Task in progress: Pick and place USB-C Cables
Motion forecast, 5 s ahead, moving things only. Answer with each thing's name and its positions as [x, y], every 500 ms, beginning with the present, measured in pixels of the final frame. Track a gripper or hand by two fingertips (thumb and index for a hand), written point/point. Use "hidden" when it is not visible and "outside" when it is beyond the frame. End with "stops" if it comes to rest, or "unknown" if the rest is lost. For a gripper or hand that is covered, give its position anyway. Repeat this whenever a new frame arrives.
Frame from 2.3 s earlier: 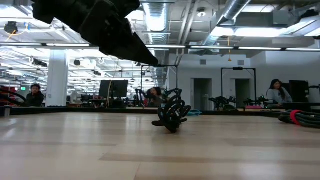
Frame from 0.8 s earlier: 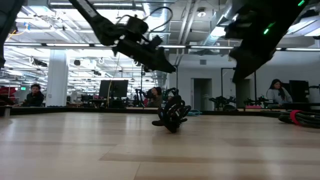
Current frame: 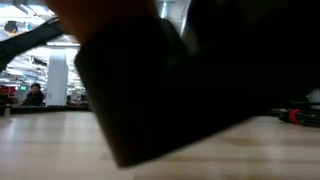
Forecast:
teal coiled cable: hidden [187, 113] [187, 113] [186, 113] [180, 113] [162, 114] [166, 114] [164, 114] [167, 104] [172, 85] [193, 60]
human hand: [102, 33]/[145, 20] [87, 4]/[115, 81] [21, 24]/[27, 109] outside outside outside outside outside outside outside outside
robot's left gripper: [182, 110]/[182, 111] [177, 107]/[178, 107] [166, 111]/[167, 111] [164, 111]/[164, 111] [156, 113]/[156, 113] [149, 111]/[149, 111] [159, 107]/[159, 106] [157, 116]/[156, 117] [154, 116]/[154, 116] [159, 92]/[159, 92] [214, 62]/[214, 61]
robot's right gripper: [211, 107]/[215, 105] [206, 87]/[210, 87] [208, 87]/[211, 88] [207, 87]/[210, 87] [207, 87]/[210, 87] [207, 87]/[210, 87] [208, 88]/[210, 88] [208, 88]/[210, 88] [208, 86]/[210, 86] [223, 77]/[225, 79] [253, 53]/[255, 56]

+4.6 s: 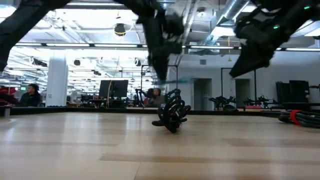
teal coiled cable: [174, 81] [198, 55] [223, 28] [235, 18] [237, 26] [250, 36] [273, 40] hidden hidden hidden hidden
robot's left gripper: [164, 84]/[164, 84] [225, 67]/[225, 67] [239, 35]/[239, 35] [237, 33]/[237, 33] [236, 43]/[236, 43] [232, 60]/[235, 56] [228, 64]/[231, 58] [227, 66]/[230, 60] [225, 68]/[228, 62] [219, 78]/[222, 74] [216, 84]/[219, 81]
robot's right gripper: [228, 75]/[230, 77] [259, 47]/[260, 51] [273, 45]/[271, 56] [249, 8]/[243, 27] [240, 0]/[234, 15] [237, 27]/[237, 27] [285, 21]/[285, 22] outside outside outside outside

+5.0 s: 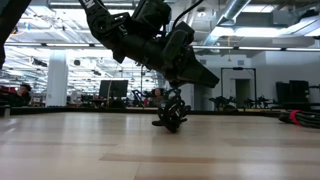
black cable with red strap: [173, 114] [173, 114] [173, 114] [173, 114] [176, 114] [186, 114] [200, 116] [203, 108] [195, 72] [184, 33] [179, 21]
robot's left gripper: [216, 84]/[219, 81] [208, 71]/[211, 68] [179, 91]/[179, 92] [177, 93]/[166, 100] [180, 108]/[166, 114] [183, 123]/[170, 128] [183, 124]/[181, 125] [189, 107]/[189, 107] [192, 86]/[192, 86] [180, 33]/[180, 33] [180, 16]/[180, 16]
robot's right gripper: outside outside [267, 76]/[273, 78] [263, 90]/[267, 89] [252, 89]/[256, 88] [251, 91]/[255, 89] [250, 90]/[253, 88] [244, 82]/[247, 80] [229, 78]/[232, 78] [215, 60]/[217, 65] [205, 47]/[206, 54]

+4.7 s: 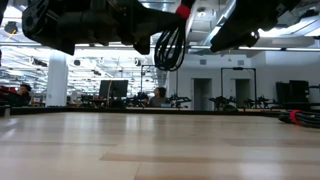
black cable with red strap: [179, 21] [179, 20] [179, 19] [179, 22] [178, 30] [226, 36] hidden hidden hidden hidden hidden
robot's left gripper: [180, 21]/[180, 21] [180, 19]/[180, 19] [180, 18]/[180, 18] [180, 22]/[180, 22] [180, 29]/[180, 29] [179, 43]/[178, 38] [177, 60]/[176, 56] [172, 76]/[171, 73] [171, 79]/[171, 77] stops
robot's right gripper: [211, 44]/[211, 51] [202, 55]/[205, 61] [196, 28]/[197, 38] outside/[190, 17] outside/[184, 5] [209, 2]/[208, 6] outside outside outside outside outside

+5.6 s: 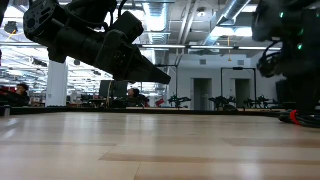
black cable with red strap: [302, 118] [299, 118] [271, 100] [294, 53] hidden hidden hidden hidden hidden hidden hidden
robot's left gripper: [170, 82]/[170, 80] [170, 81]/[170, 80] [171, 79]/[172, 77] [171, 79]/[172, 78] [174, 75]/[175, 75] [179, 71]/[181, 70] [179, 72]/[181, 70] [181, 66]/[183, 63] [178, 78]/[178, 76] [170, 63]/[170, 61] [113, 20]/[112, 20]
robot's right gripper: [305, 116]/[313, 114] [299, 132]/[306, 129] [261, 104]/[262, 105] outside outside outside outside [296, 39]/[294, 45] [211, 74]/[209, 75] [177, 54]/[172, 59] outside

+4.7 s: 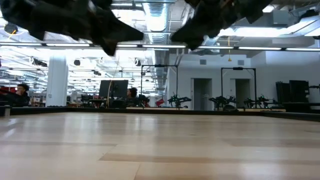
robot's left gripper: [148, 40]/[148, 39] [95, 22]/[95, 21] [92, 20]/[92, 20] [91, 16]/[91, 16] [82, 21]/[82, 21] [81, 31]/[81, 31] [78, 36]/[78, 36] [78, 49]/[78, 49] [86, 45]/[86, 45] [86, 33]/[86, 33] [87, 41]/[87, 41]
robot's right gripper: [174, 38]/[171, 42] outside outside outside outside [263, 17]/[262, 18] [258, 39]/[258, 39] [260, 41]/[258, 43] stops

